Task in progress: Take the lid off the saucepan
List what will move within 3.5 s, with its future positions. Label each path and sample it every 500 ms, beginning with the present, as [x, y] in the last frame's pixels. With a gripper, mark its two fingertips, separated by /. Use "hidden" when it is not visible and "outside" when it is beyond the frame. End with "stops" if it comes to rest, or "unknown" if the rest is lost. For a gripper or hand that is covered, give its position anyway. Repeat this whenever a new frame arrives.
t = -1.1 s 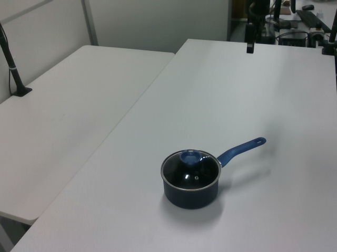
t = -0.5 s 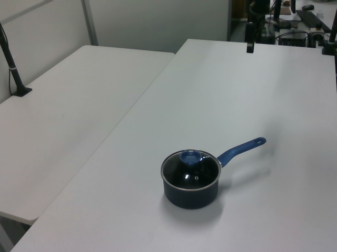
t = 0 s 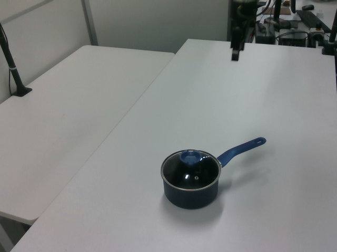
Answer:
glass lid with blue knob: [191, 169] [191, 169] [191, 169] [190, 169] [189, 155] [200, 124] [239, 112] [246, 118]
gripper: [241, 51]/[235, 60] [206, 101]/[203, 116] [195, 140]/[192, 161] [192, 149]/[188, 167] [188, 146]/[184, 159] [199, 104]/[192, 114] [243, 94]/[239, 103] [250, 108]/[246, 118]

